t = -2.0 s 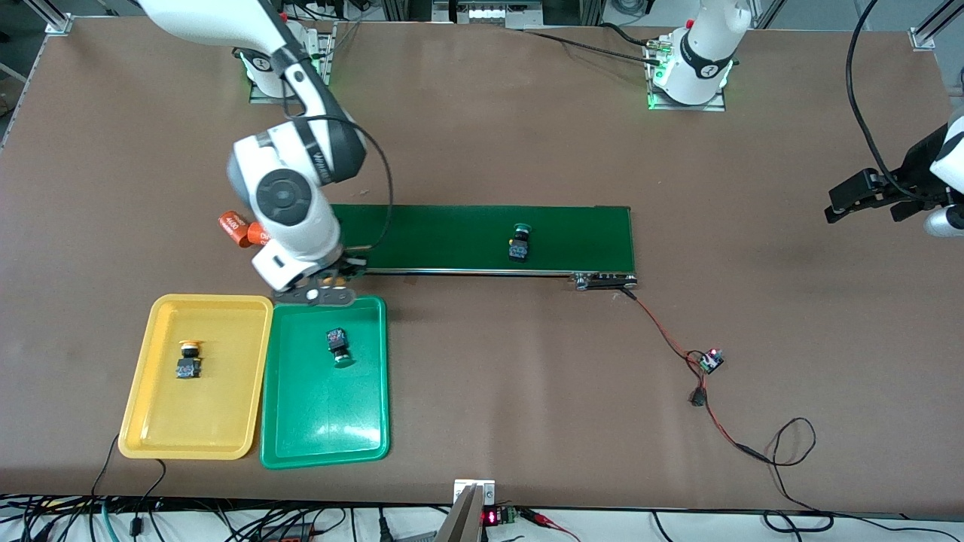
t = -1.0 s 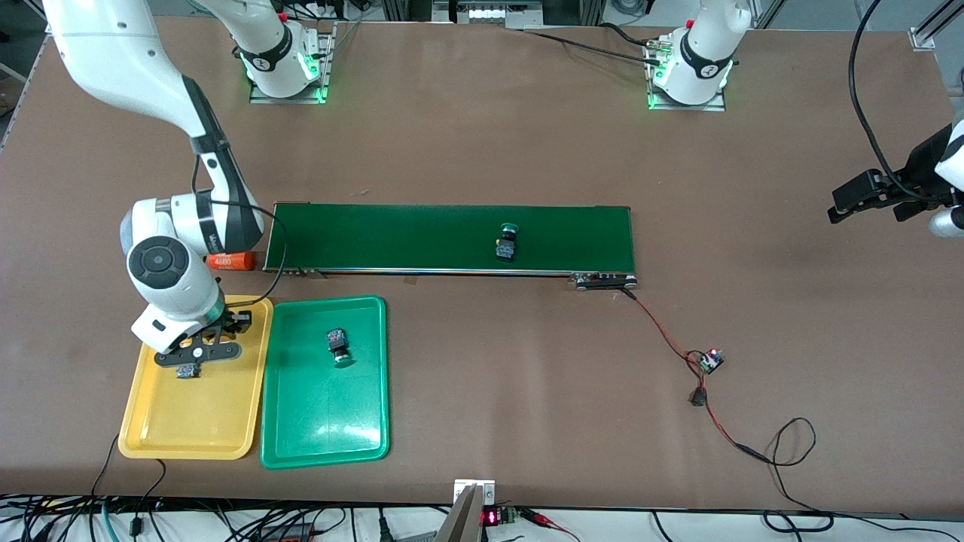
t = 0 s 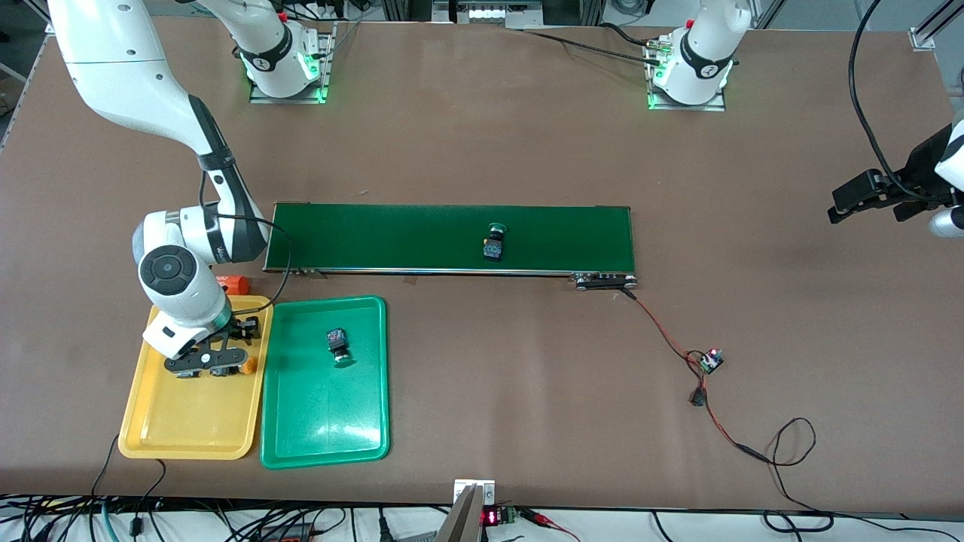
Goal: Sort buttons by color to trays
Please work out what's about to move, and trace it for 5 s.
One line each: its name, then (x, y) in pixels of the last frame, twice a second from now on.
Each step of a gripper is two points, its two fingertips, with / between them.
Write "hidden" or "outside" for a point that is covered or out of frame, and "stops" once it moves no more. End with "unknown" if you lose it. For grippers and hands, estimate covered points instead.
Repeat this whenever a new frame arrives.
green-capped push button: (494, 242) (488, 242) (481, 242) (476, 242) (469, 242) (463, 242) (456, 242) (451, 242) (445, 242) (438, 242) (432, 242)
robot's right gripper: (208, 346)/(246, 342) (220, 321)/(260, 320) (245, 288)/(283, 295) (241, 274)/(280, 282) (204, 266)/(252, 271) (205, 263)/(255, 269) (224, 256)/(270, 266) (240, 250)/(286, 262) (243, 249)/(288, 262) (243, 250)/(289, 263) (275, 247)/(320, 259)

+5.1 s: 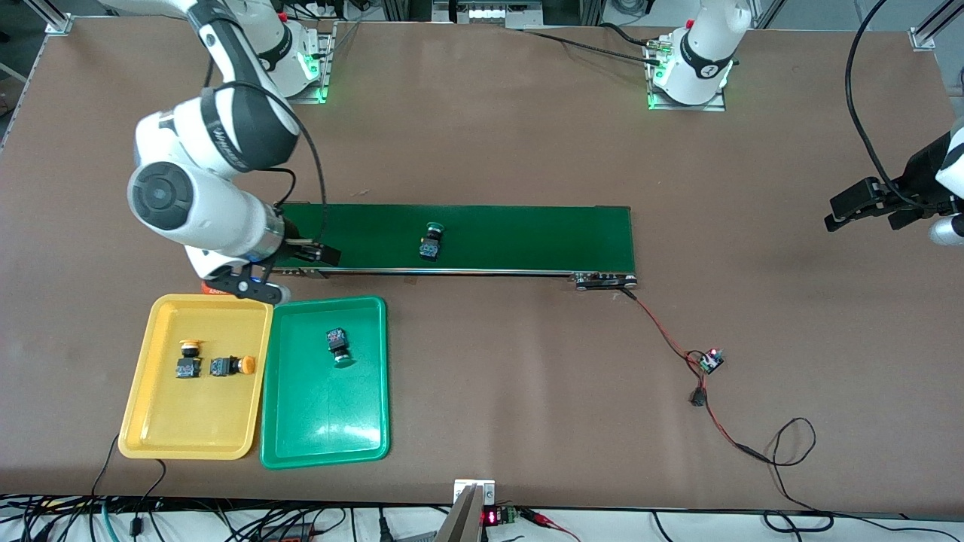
green-capped push button: (431, 242) (426, 242) (419, 242) (412, 242) (406, 242) (401, 242) (394, 242) (388, 242) (381, 242) (374, 242) (368, 242)
robot's right gripper: (286, 248)/(330, 260) (323, 254)/(368, 260) (339, 253)/(383, 256) (357, 253)/(399, 255) (360, 254)/(402, 257) (364, 255)/(405, 258) (366, 256)/(407, 259) (363, 245)/(403, 249) (349, 237)/(391, 239) (342, 237)/(382, 239) (347, 238)/(378, 240)

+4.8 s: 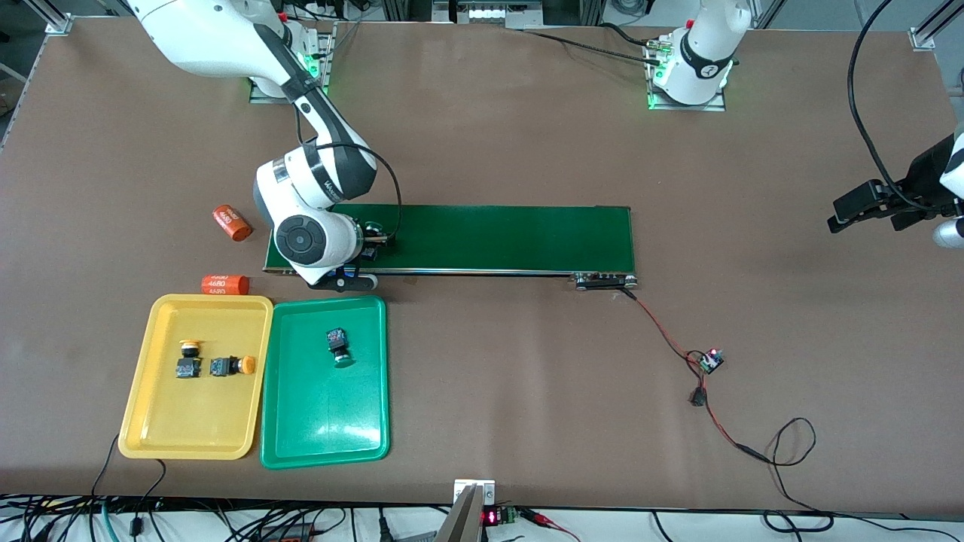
green-capped push button: (371, 242) (365, 242) (330, 256) (299, 279) (290, 332) (303, 347) (310, 362) stops
robot's left gripper: (832, 228)/(890, 225) (833, 228)/(892, 225) (836, 228)/(894, 225) (836, 228)/(894, 225) (836, 228)/(894, 226) (836, 228)/(894, 226) (832, 231)/(891, 229) (820, 229)/(880, 229) (820, 213)/(880, 213) (827, 213)/(889, 212) (827, 206)/(889, 205)
robot's right gripper: (343, 238)/(382, 239) (354, 240)/(371, 241) (343, 245)/(361, 246) (283, 277)/(302, 276) (279, 339)/(299, 338) (287, 357)/(306, 355) (278, 359)/(316, 355) (257, 343)/(303, 339) (141, 272)/(197, 277) (54, 230)/(111, 244) (25, 213)/(81, 230)

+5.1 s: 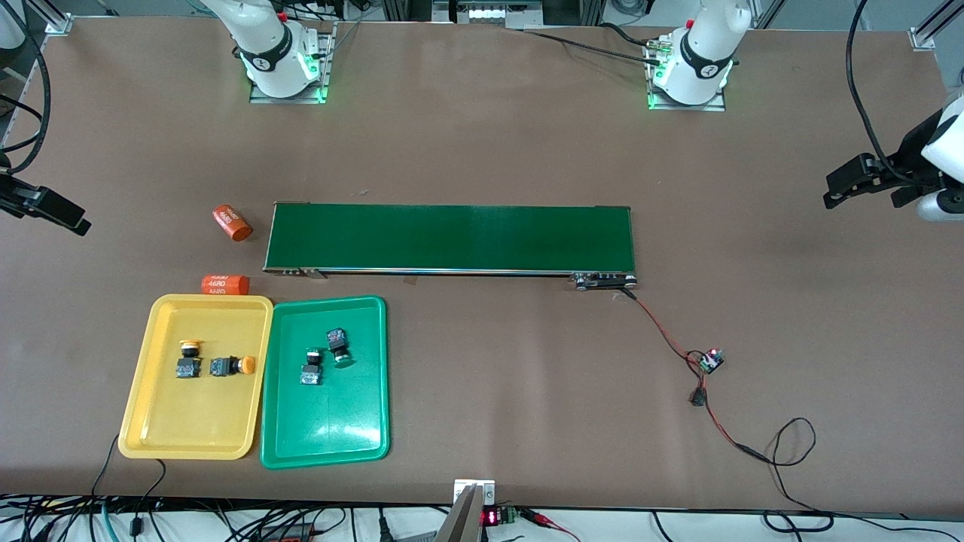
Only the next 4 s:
robot's right gripper: (28, 213)/(85, 230) (39, 217)/(95, 227) (37, 218)/(95, 226) (41, 219)/(98, 227) (53, 229)/(108, 237) (47, 229)/(104, 237) (44, 222)/(101, 229) (36, 211)/(95, 218) (29, 191)/(90, 198)

